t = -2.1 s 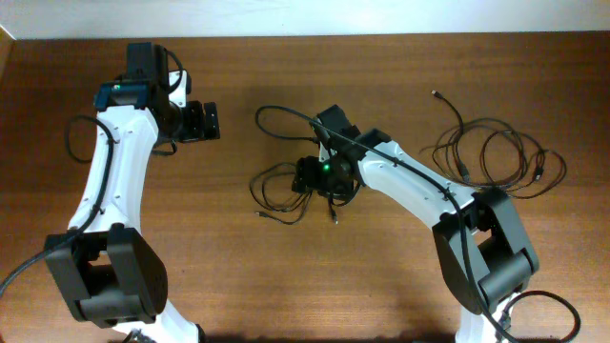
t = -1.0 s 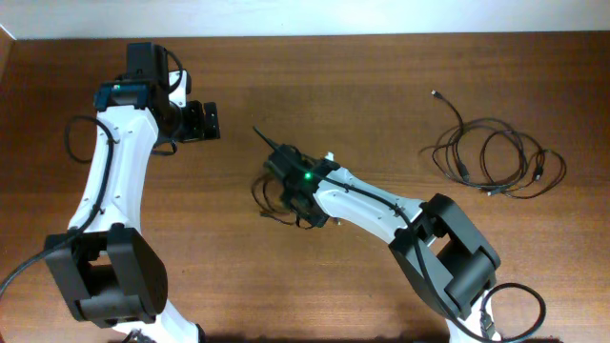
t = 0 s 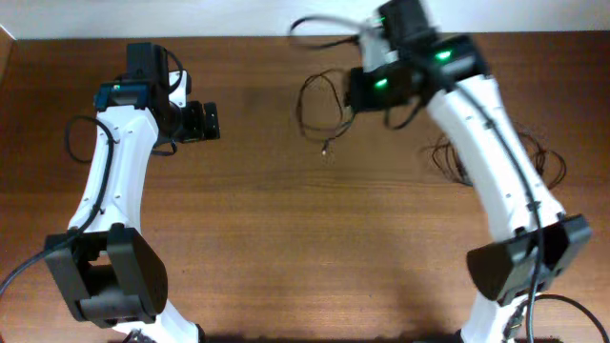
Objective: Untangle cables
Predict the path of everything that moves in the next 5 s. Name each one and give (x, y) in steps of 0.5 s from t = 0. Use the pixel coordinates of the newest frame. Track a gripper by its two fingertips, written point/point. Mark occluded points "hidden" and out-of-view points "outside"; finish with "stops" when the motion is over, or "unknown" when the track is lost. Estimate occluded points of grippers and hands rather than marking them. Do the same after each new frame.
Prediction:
thin black cable: (329, 109) (453, 125) (490, 151) (494, 153) stops
robot's right gripper: (351, 97)/(351, 96) (481, 121)/(482, 121) (495, 119)/(537, 140) (509, 101)/(556, 111) (481, 156)/(482, 156) (468, 131)/(468, 131) (448, 156)/(448, 156) (429, 131)/(467, 135) stops

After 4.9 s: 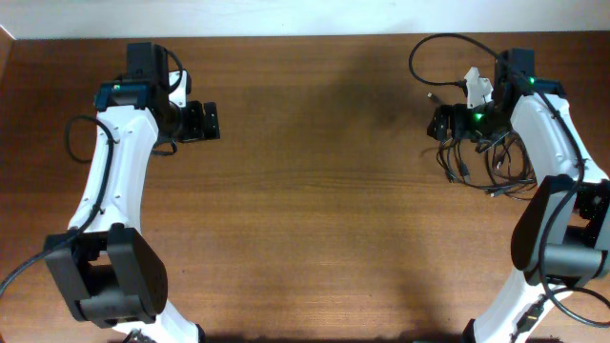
robot's left gripper: (172, 136)/(217, 129) (172, 137)/(217, 129) (172, 136)/(217, 129) (172, 136)/(217, 129) (172, 136)/(217, 129) (172, 137)/(217, 129) (172, 136)/(217, 129) (172, 136)/(217, 129) (172, 136)/(217, 129) (172, 136)/(217, 129) (151, 117)/(202, 110)
robot's right gripper: (429, 131)/(467, 135) (474, 87)/(530, 81) (510, 134)/(588, 119) (475, 209)/(542, 197) (462, 221)/(526, 208) (449, 201)/(507, 191) (447, 208)/(501, 202) (484, 202)/(535, 217) (463, 203)/(513, 210) stops

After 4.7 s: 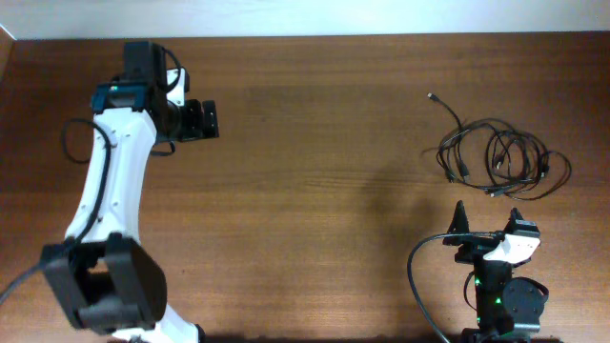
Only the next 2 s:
robot's left gripper: (170, 135)/(216, 127) (142, 114)/(196, 107) (140, 113)/(195, 106) (168, 145)/(215, 144) (184, 202)/(230, 204)

